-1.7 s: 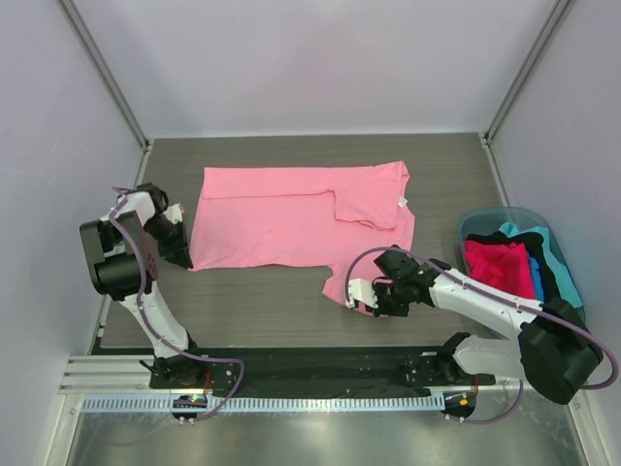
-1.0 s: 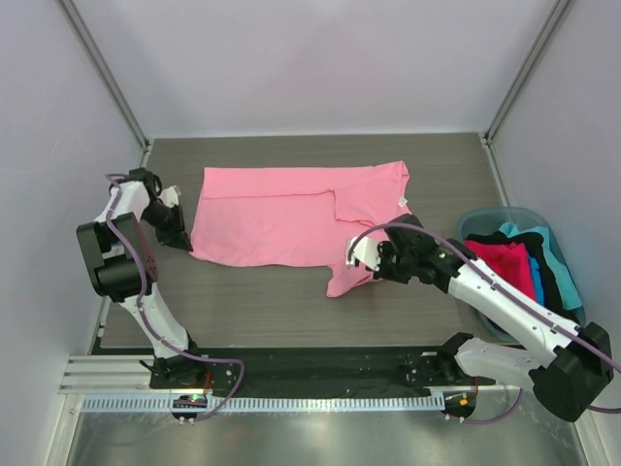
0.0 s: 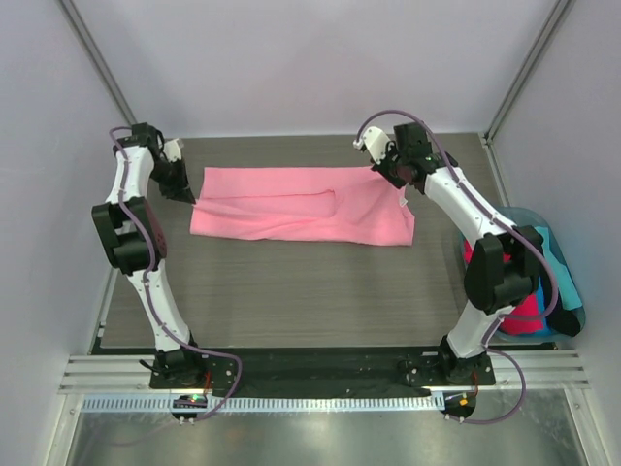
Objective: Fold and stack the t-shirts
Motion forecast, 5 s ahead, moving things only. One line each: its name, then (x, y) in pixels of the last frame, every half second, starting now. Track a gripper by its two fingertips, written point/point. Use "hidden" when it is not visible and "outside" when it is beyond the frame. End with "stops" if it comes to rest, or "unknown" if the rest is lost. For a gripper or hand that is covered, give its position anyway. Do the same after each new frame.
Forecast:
pink t-shirt: (305, 204) (305, 199) (305, 198) (305, 197) (304, 198) (304, 198) (304, 198) (304, 198) (304, 204) (303, 213) (302, 221)
robot's left gripper: (195, 202)/(195, 202) (193, 196)/(193, 196) (197, 190)/(197, 190) (195, 189)/(195, 189) (194, 188)/(202, 187) (189, 195)/(200, 198) (195, 212)/(205, 217) (198, 224)/(200, 226) (197, 248)/(197, 248) (206, 273)/(206, 273) (212, 283)/(212, 283)
robot's right gripper: (391, 175)/(391, 175) (389, 157)/(389, 157) (382, 153)/(382, 153) (384, 150)/(384, 150) (384, 147)/(391, 141) (388, 171)/(401, 162) (387, 204)/(400, 197) (390, 203)/(403, 195) (396, 200)/(408, 194) (391, 190)/(403, 183) (387, 187)/(391, 185)

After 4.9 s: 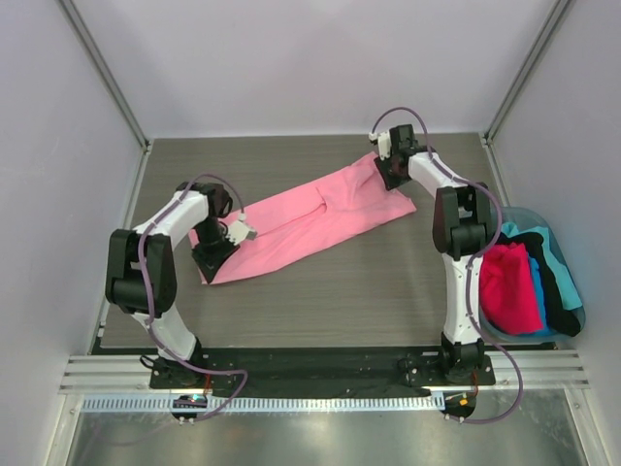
pink t-shirt: (302, 220) (303, 221) (301, 228) (299, 240) (300, 242) (299, 242) (302, 247) (309, 252) stops
robot's left gripper: (211, 282)/(211, 282) (227, 286)/(227, 286) (276, 312)/(276, 312) (319, 325)/(319, 326) (327, 304)/(329, 314) (319, 317)/(320, 323) (323, 327)/(325, 333) (340, 329)/(343, 334) (344, 290)/(347, 298) (251, 241)/(266, 239) (243, 309)/(261, 299)
robot's right gripper: (387, 188)/(394, 185) (379, 174)/(379, 174) (358, 158)/(358, 158) (323, 154)/(323, 154) (331, 130)/(341, 125) (350, 136)/(360, 133) (337, 165)/(347, 163) (335, 159)/(342, 157) (345, 156)/(355, 154) (363, 167)/(374, 168) (355, 275)/(364, 280)

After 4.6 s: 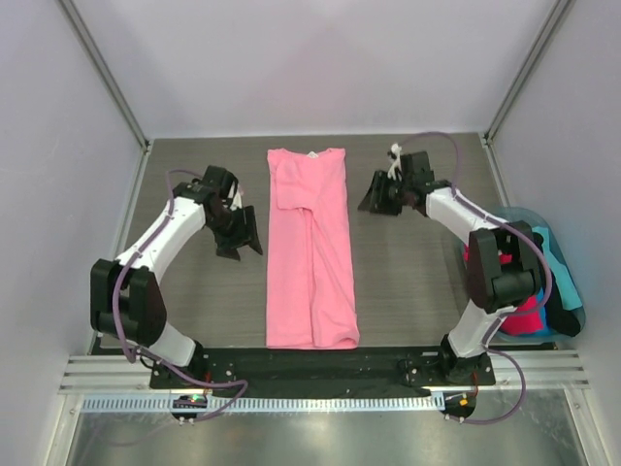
pink t-shirt: (310, 250) (310, 250) (310, 250) (310, 250) (310, 250) (310, 250) (310, 243) (310, 230) (308, 219) (308, 213) (307, 210)
robot's left gripper: (242, 258)/(262, 252) (242, 321)/(258, 311) (249, 331)/(265, 321) (256, 333)/(270, 325) (261, 336)/(275, 328) (266, 337)/(274, 332) (270, 334)/(270, 334) (276, 283)/(276, 283) (270, 249)/(270, 249) (274, 228)/(274, 228) (271, 220)/(271, 220)
robot's right gripper: (360, 208)/(371, 211) (350, 298)/(358, 303) (357, 335)/(365, 339) (352, 331)/(361, 337) (349, 326)/(360, 333) (349, 338)/(355, 341) (352, 339)/(353, 339) (347, 286)/(347, 286) (344, 246)/(344, 246) (341, 227)/(341, 227) (339, 210)/(339, 210)

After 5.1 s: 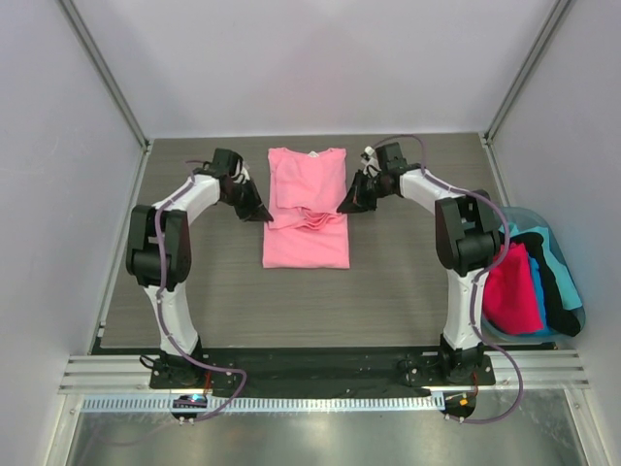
pink t-shirt: (307, 209) (307, 209) (307, 209) (307, 209) (307, 209) (308, 209) (313, 211) (316, 205) (316, 210) (317, 203) (317, 191)
robot's left gripper: (271, 219)/(272, 219) (256, 220)/(273, 210) (246, 269)/(264, 254) (258, 271)/(272, 256) (266, 267)/(274, 260) (271, 256)/(271, 256) (273, 226)/(273, 226) (273, 238)/(273, 238) (272, 241)/(272, 241) (277, 200)/(277, 200) (283, 166)/(283, 166)
robot's right gripper: (339, 212)/(339, 212) (339, 198)/(350, 204) (356, 256)/(368, 265) (343, 258)/(354, 269) (341, 262)/(349, 271) (345, 265)/(345, 265) (351, 246)/(351, 246) (355, 254)/(355, 254) (355, 253)/(355, 253) (356, 198)/(356, 198) (349, 163)/(349, 163)

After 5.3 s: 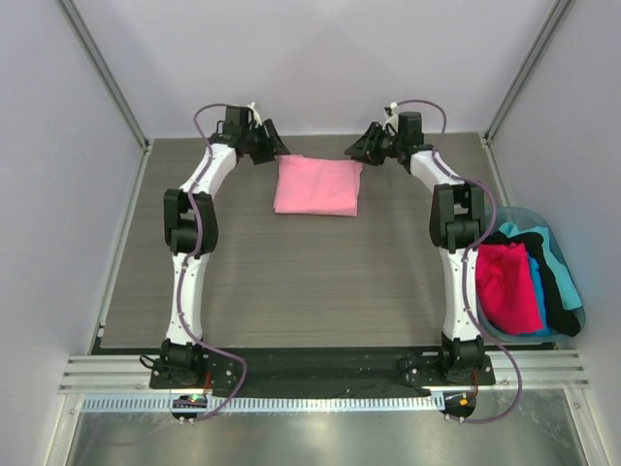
pink t-shirt: (317, 185) (317, 185) (317, 185) (319, 186) (309, 190) (256, 188) (205, 177) (186, 169) (179, 165) stops
robot's left gripper: (276, 158)/(288, 152) (262, 156)/(278, 149) (271, 178)/(285, 168) (299, 181)/(309, 174) (299, 185)/(299, 185) (238, 182)/(238, 182) (175, 168)/(176, 168) (165, 164)/(166, 164) (155, 160)/(165, 160) (145, 128)/(178, 125) (231, 165)/(262, 172)
robot's right gripper: (347, 153)/(352, 157) (349, 151)/(355, 154) (334, 183)/(339, 186) (340, 189)/(344, 192) (348, 183)/(353, 186) (367, 170)/(372, 172) (372, 180)/(378, 182) (374, 184)/(381, 185) (376, 184)/(382, 185) (378, 182)/(405, 185) (378, 176)/(408, 178)

